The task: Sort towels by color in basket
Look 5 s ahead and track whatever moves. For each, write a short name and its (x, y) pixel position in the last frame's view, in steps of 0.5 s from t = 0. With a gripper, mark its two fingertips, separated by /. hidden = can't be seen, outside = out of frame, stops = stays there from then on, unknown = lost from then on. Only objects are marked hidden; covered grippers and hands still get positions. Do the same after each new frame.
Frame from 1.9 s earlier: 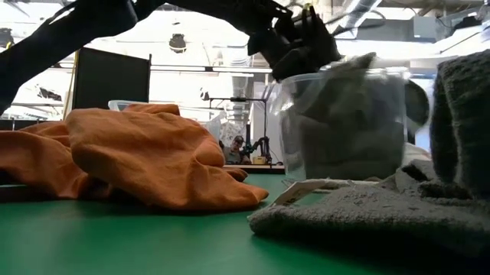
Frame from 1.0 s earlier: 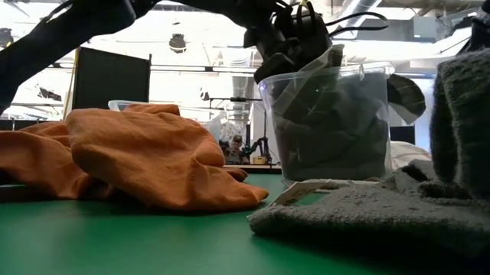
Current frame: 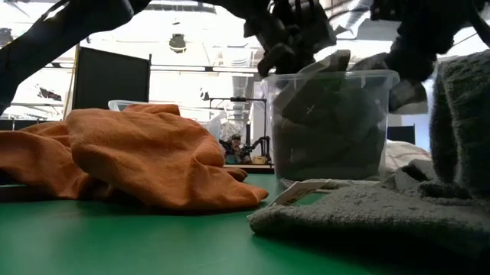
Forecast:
dark checked towel: (335, 89) (333, 83) (326, 79) (320, 87) (318, 99) (318, 102) (318, 97) stops
orange towel: (130, 160) (130, 160) (130, 160) (130, 160) (130, 160) (130, 160) (130, 160) (130, 162) (136, 164) (148, 129) (157, 42)
left gripper: (305, 105)/(329, 101) outside outside outside (168, 40)/(173, 37) (150, 57)/(156, 53) (105, 66)/(141, 80) (70, 116)/(136, 125) (84, 178)/(136, 171) (116, 182)/(129, 179) outside
right gripper: (394, 86)/(403, 87) (361, 64)/(369, 66) (330, 49)/(336, 50) (328, 76)/(335, 77) (328, 112)/(335, 113) (325, 118)/(332, 120) (328, 74)/(349, 85) (329, 42)/(360, 55) (331, 33)/(364, 43) (339, 28)/(370, 40) (355, 21)/(383, 37)

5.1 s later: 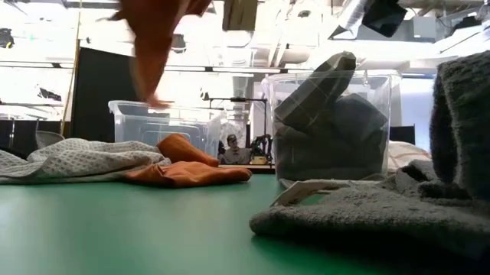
dark checked towel: (317, 93) (317, 93) (317, 93) (317, 93) (310, 94) (299, 96) (299, 96) (299, 96) (299, 97) (301, 103) (297, 101)
orange towel: (159, 23) (258, 19) (303, 39) (334, 64) (340, 87) (337, 89) (338, 87) (338, 87) (337, 91) (332, 109) (331, 105)
clear plastic bin: (332, 127) (332, 127) (332, 127) (332, 127) (325, 127) (316, 127) stops
left gripper: outside outside outside (320, 75)/(324, 70) (329, 106)/(335, 101) (318, 103)/(326, 99) (303, 80)/(312, 75) (308, 52)/(313, 49) (334, 88)/(340, 83) (328, 115)/(335, 111) (306, 93)/(313, 90)
right gripper: (361, 24)/(389, 37) (395, 29)/(425, 33) (427, 16)/(458, 20) (446, 11)/(476, 14) (445, 17)/(473, 18) (450, 19)/(475, 19) (455, 15)/(480, 18) (457, 13)/(480, 16) (453, 10)/(479, 12) stops

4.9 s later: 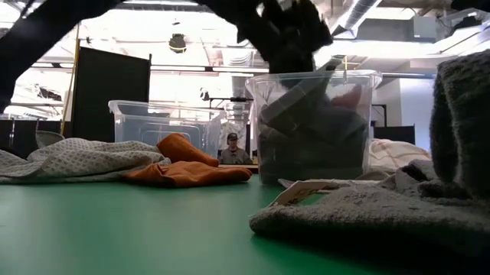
orange towel: (188, 167) (188, 167) (188, 167) (188, 167) (188, 168) (188, 169) (190, 171) (193, 165) (202, 142) (241, 64) (293, 31)
left gripper: (312, 113)/(320, 110) (280, 14)/(285, 10) (209, 55)/(214, 52) (165, 134)/(181, 139) (176, 165)/(188, 163) (185, 168)/(196, 166) (185, 173)/(198, 168) (190, 163)/(199, 159) (202, 132)/(209, 129) (236, 40)/(242, 37) outside

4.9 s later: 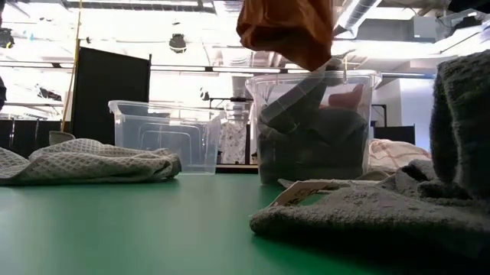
orange towel: (289, 27) (310, 48) (321, 73) (311, 85) (315, 84) stops
gray terry towel: (413, 187) (413, 187) (413, 187) (413, 187) (413, 187) (413, 187) (413, 187) (413, 187) (413, 187) (397, 183) (381, 179)
left gripper: outside outside (312, 78)/(318, 73) (297, 110)/(306, 106) (302, 106)/(315, 102) (293, 62)/(303, 58) (279, 8)/(284, 5) (230, 5)/(234, 4) (196, 39)/(201, 36) (162, 51)/(179, 55) (127, 63)/(156, 75)

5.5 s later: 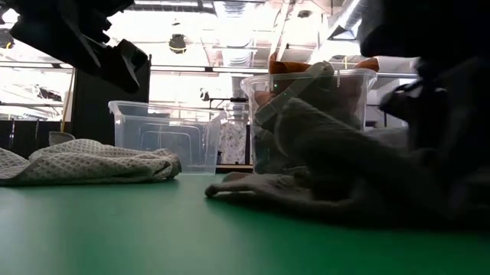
orange towel: (315, 81) (305, 84) (303, 84) hidden (305, 86) hidden hidden hidden hidden hidden hidden
gray terry towel: (366, 176) (351, 166) (337, 115) (300, 113) (302, 131) stops
clear plastic bin: (309, 126) (299, 127) (299, 127) hidden hidden hidden hidden hidden hidden hidden hidden
left gripper: (95, 75)/(136, 93) (93, 74)/(136, 92) (95, 76)/(136, 92) (96, 76)/(138, 91) (96, 76)/(139, 91) (96, 76)/(139, 91) (99, 72)/(141, 88) (106, 64)/(145, 82) (112, 56)/(150, 76) (118, 51)/(154, 73) (120, 52)/(155, 73)
right gripper: (417, 187)/(436, 195) (337, 172)/(348, 177) outside outside (317, 55)/(327, 55) (307, 84)/(318, 85) (306, 39)/(336, 43) (315, 25)/(342, 35) (324, 14)/(348, 30) (336, 62)/(378, 69) (344, 145)/(392, 159)

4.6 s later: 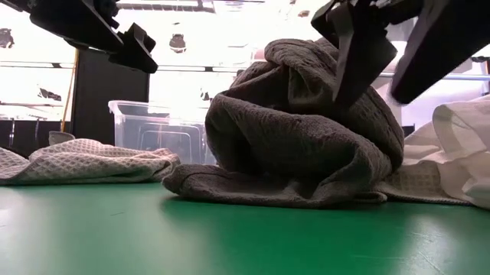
gray terry towel: (300, 131) (300, 133) (291, 134) (282, 125) (291, 73) (300, 43) (300, 58) (298, 77) (293, 70) (291, 64) (291, 64)
left gripper: (119, 51)/(154, 73) (120, 52)/(155, 73) (121, 53)/(155, 74) (121, 55)/(155, 75) (119, 58)/(154, 76) (115, 63)/(150, 80) stops
right gripper: (340, 107)/(398, 102) (346, 159)/(390, 180) (337, 184)/(358, 201) (315, 112)/(324, 116) outside (310, 27)/(320, 27) (311, 65)/(322, 65) (315, 107)/(325, 107) (312, 103)/(324, 104) (311, 82)/(328, 84) (291, 66)/(311, 68)

